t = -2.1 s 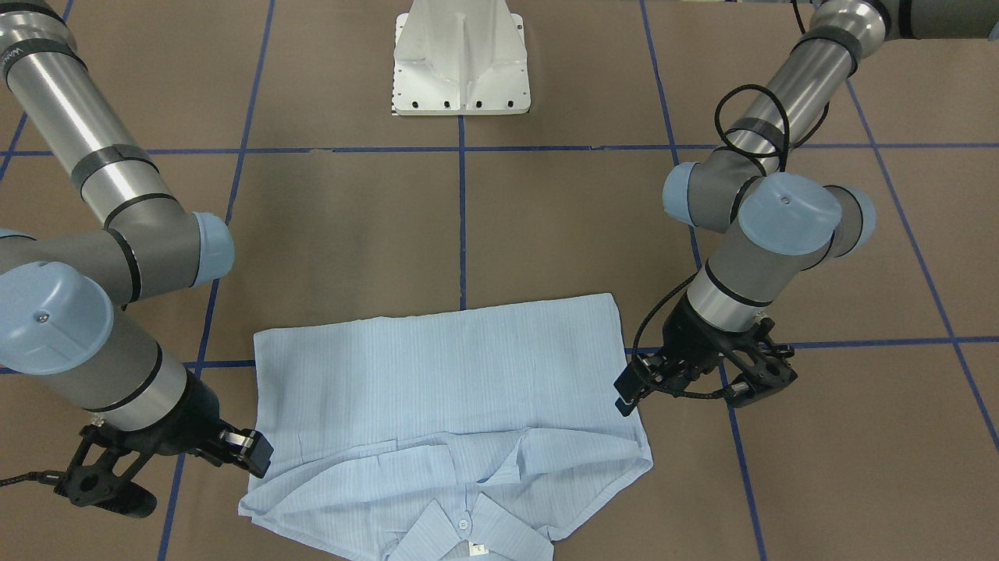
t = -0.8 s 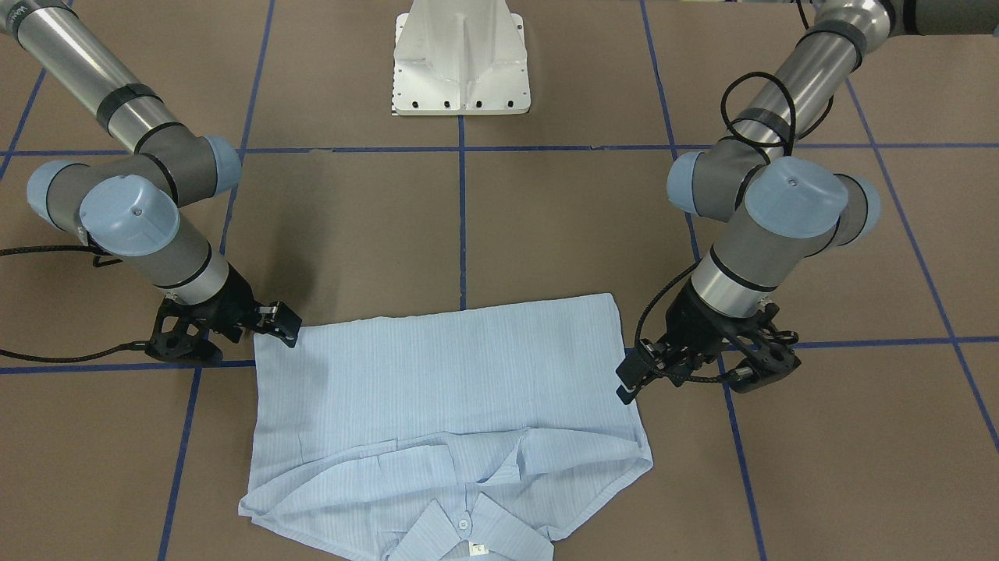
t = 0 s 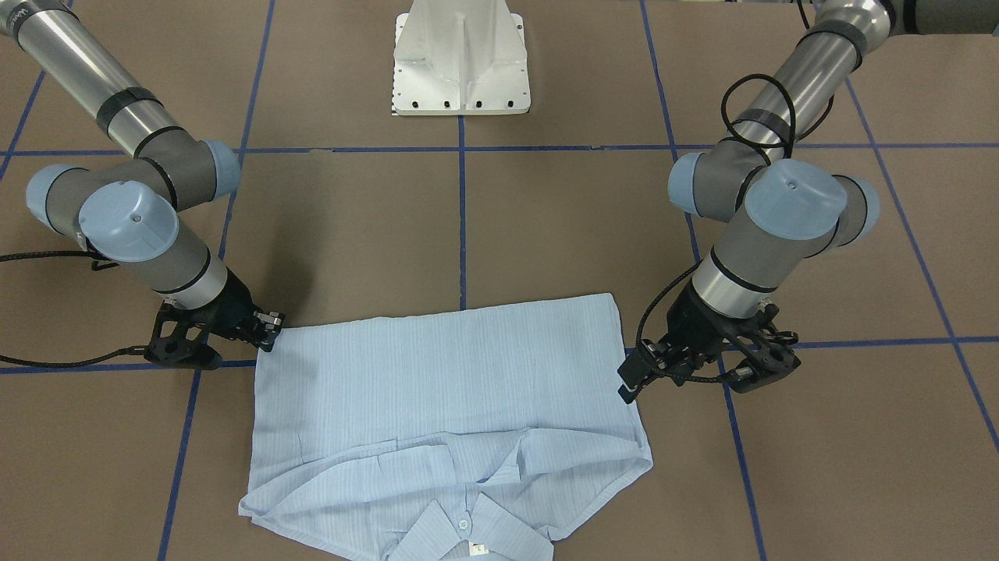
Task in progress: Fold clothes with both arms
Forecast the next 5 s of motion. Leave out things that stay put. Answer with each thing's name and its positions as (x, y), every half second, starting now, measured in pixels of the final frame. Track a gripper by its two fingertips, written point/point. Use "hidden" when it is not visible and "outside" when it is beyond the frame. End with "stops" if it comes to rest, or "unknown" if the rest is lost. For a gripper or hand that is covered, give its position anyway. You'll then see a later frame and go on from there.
light blue collared shirt: (445, 424) (394, 371) (344, 318) (317, 280) (317, 260) (317, 240) (317, 238) (317, 238) (319, 239) (333, 242) (346, 244)
robot's left gripper: (672, 383)/(625, 397) (671, 382)/(624, 397) (670, 378)/(623, 392) (665, 369)/(619, 383) (656, 359)/(610, 371) (587, 310)/(539, 316) (517, 255)/(473, 263) (495, 244)/(453, 254) (493, 243)/(454, 252) (481, 248)/(463, 252) (483, 247)/(482, 247)
robot's right gripper: (272, 348)/(265, 347) (248, 314)/(248, 314) (204, 198)/(204, 198) (250, 87)/(249, 87) (282, 48)/(262, 55) (311, 81)/(265, 98) (291, 116)/(242, 135) (290, 129)/(241, 148) (289, 131)/(239, 149) (284, 135)/(234, 153) (279, 139)/(229, 156)

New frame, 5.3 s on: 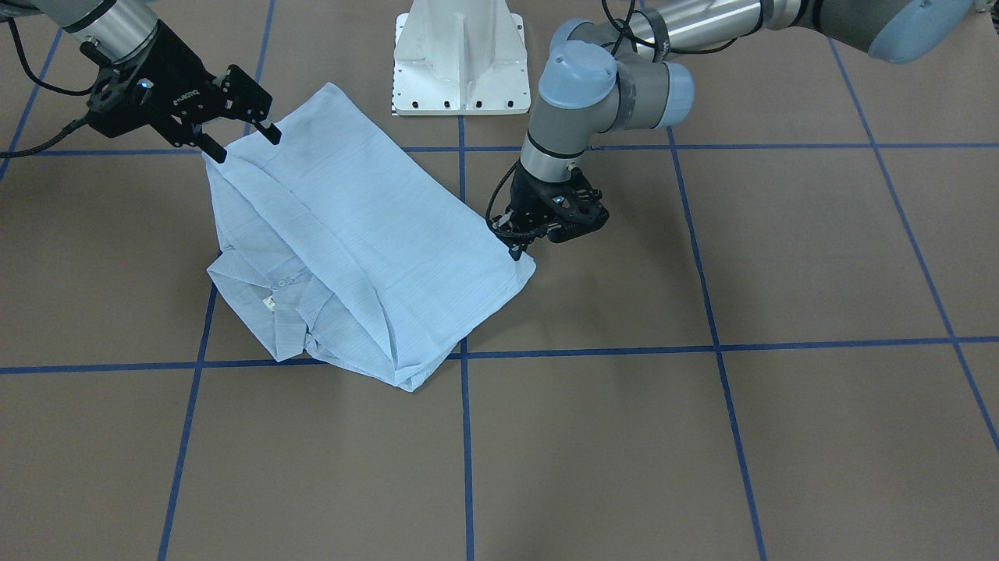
light blue collared shirt: (356, 246) (393, 281) (431, 316) (447, 334) (456, 346) stops
robot's left gripper: (515, 258)/(515, 258) (575, 333)/(575, 333) (557, 427)/(557, 427) (562, 465)/(562, 465) (587, 472)/(565, 478) (640, 422)/(584, 430) (650, 290)/(592, 289) (631, 239)/(575, 233) (620, 235)/(565, 230) (612, 234)/(556, 229) (606, 233)/(551, 227)
robot's right gripper: (278, 143)/(228, 160) (285, 148)/(234, 165) (286, 153)/(235, 170) (284, 161)/(233, 177) (294, 172)/(243, 186) (339, 197)/(285, 210) (406, 205)/(350, 216) (428, 208)/(378, 220) (427, 210)/(379, 221) (411, 220)/(363, 232) (355, 231)/(304, 243)

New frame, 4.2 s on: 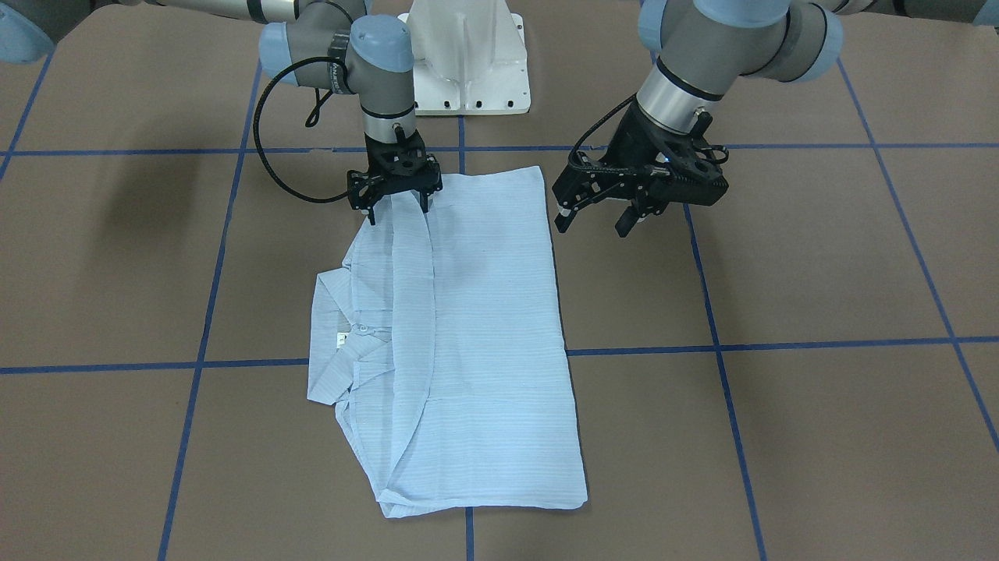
robot's left gripper: (616, 234)/(561, 229) (609, 234)/(554, 229) (601, 230)/(546, 225) (586, 222)/(531, 216) (543, 191)/(494, 189) (538, 168)/(493, 176) (551, 178)/(508, 189) (550, 178)/(512, 188) (542, 176)/(510, 183) stops
robot's right gripper: (421, 213)/(373, 224) (394, 228)/(345, 240) (316, 223)/(262, 233) (310, 211)/(254, 222) (331, 197)/(276, 210) (343, 192)/(288, 205) (352, 190)/(297, 203) stops

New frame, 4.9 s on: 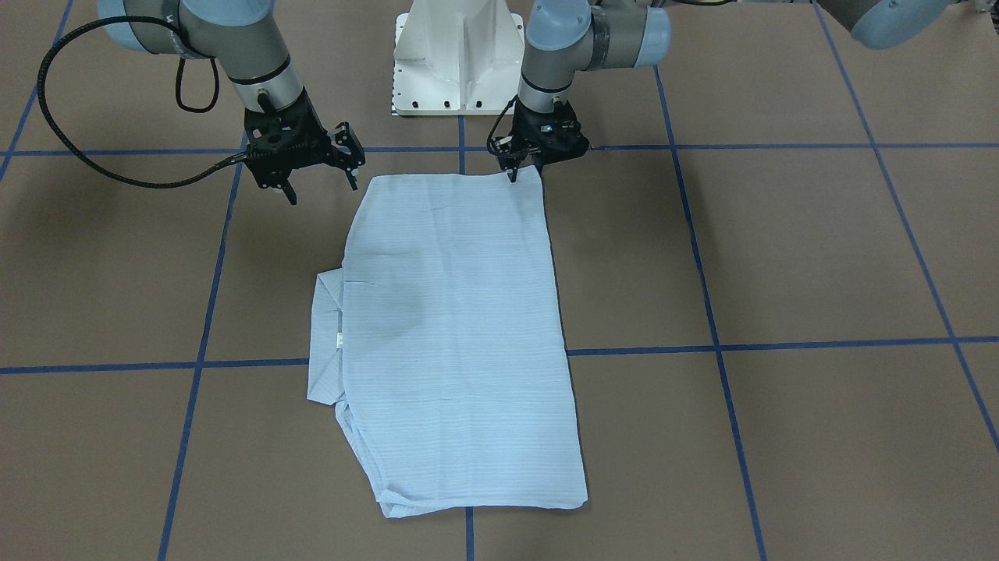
robot's left gripper: (535, 174)/(511, 180) (538, 177)/(514, 183) (536, 178)/(517, 183) (525, 181)/(524, 181) (521, 178)/(521, 178) (518, 177)/(518, 177) (514, 175)/(513, 175) stops
robot's right gripper: (353, 189)/(298, 203) (353, 189)/(298, 203) (353, 189)/(298, 203) (355, 189)/(300, 202) (385, 178)/(331, 184) (409, 180)/(364, 167) (409, 188)/(370, 165) (409, 191)/(370, 167) (410, 192)/(371, 168) stops

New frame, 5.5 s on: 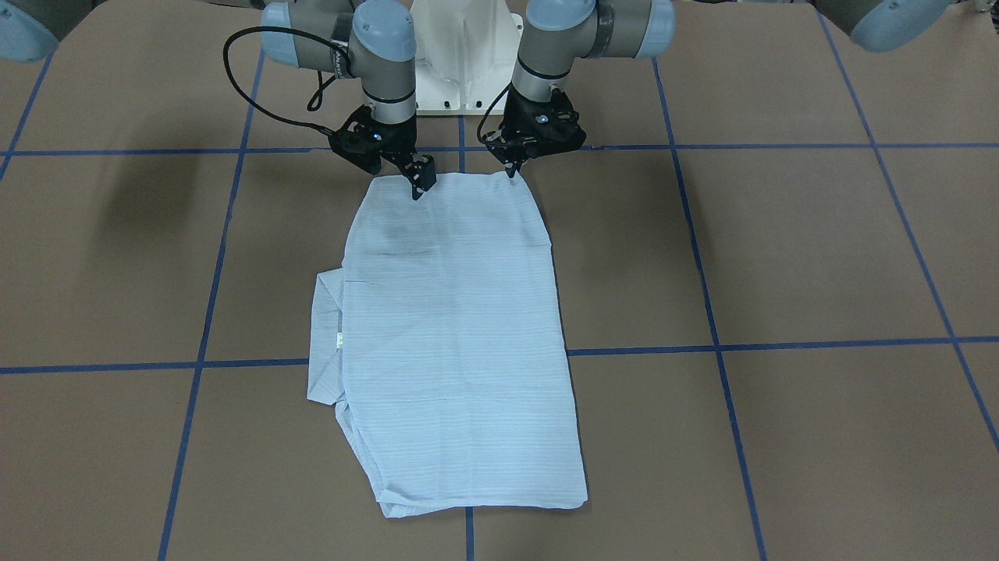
light blue collared shirt: (453, 344) (453, 344) (453, 344) (452, 344) (450, 342) (449, 333) (448, 323) (451, 275) (455, 228) (457, 245) (459, 261)
robot's left gripper: (511, 176)/(510, 176) (511, 176)/(511, 176) (511, 176)/(511, 176) (511, 177)/(510, 177) (511, 177)/(510, 177) (504, 172)/(504, 172) (506, 147)/(505, 147) (501, 100)/(500, 100) (512, 41)/(512, 41) (525, 78)/(525, 78) (528, 138)/(528, 138)
robot's right gripper: (416, 198)/(377, 175) (416, 198)/(379, 175) (410, 196)/(385, 181) (407, 194)/(390, 184) (401, 186)/(400, 186) (404, 182)/(404, 181) (405, 162)/(405, 162) (413, 123)/(412, 123) (406, 79)/(406, 79) (396, 117)/(396, 117) (398, 170)/(398, 169)

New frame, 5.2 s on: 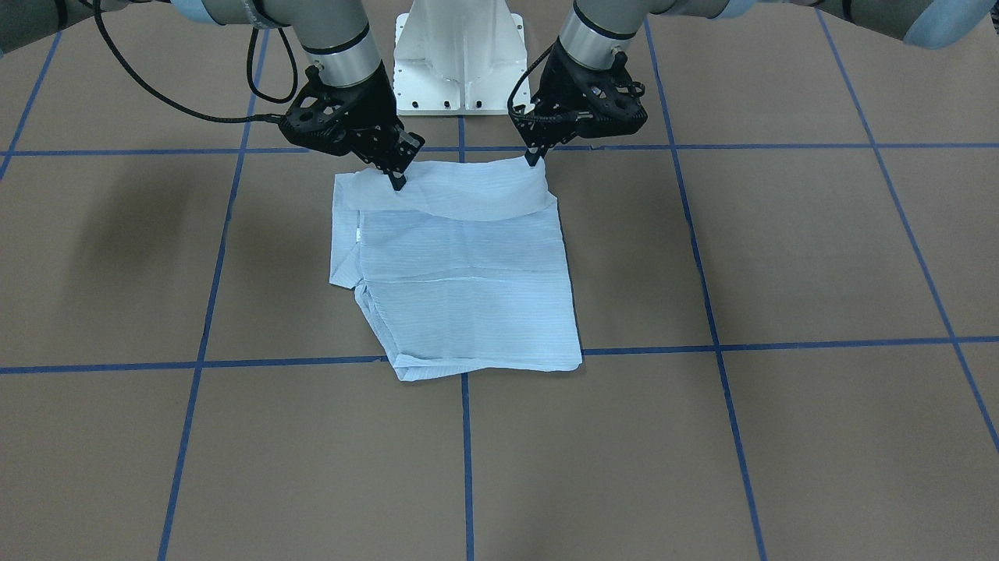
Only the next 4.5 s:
light blue collared shirt: (460, 268) (462, 283) (463, 288) (464, 291) (465, 294) (465, 298) (465, 303) stops
robot's left gripper: (532, 163)/(531, 163) (548, 215)/(547, 215) (559, 263)/(559, 263) (557, 295)/(556, 295) (556, 305)/(555, 306) (574, 310)/(555, 315) (622, 319)/(573, 335) (702, 336)/(647, 345) (832, 325)/(770, 324) (949, 275)/(877, 266)
robot's right gripper: (399, 188)/(399, 188) (409, 241)/(409, 241) (429, 311)/(429, 311) (432, 334)/(432, 334) (439, 345)/(438, 345) (439, 359)/(429, 355) (449, 368)/(397, 351) (408, 387)/(342, 379) (242, 388)/(165, 394) (77, 326)/outside

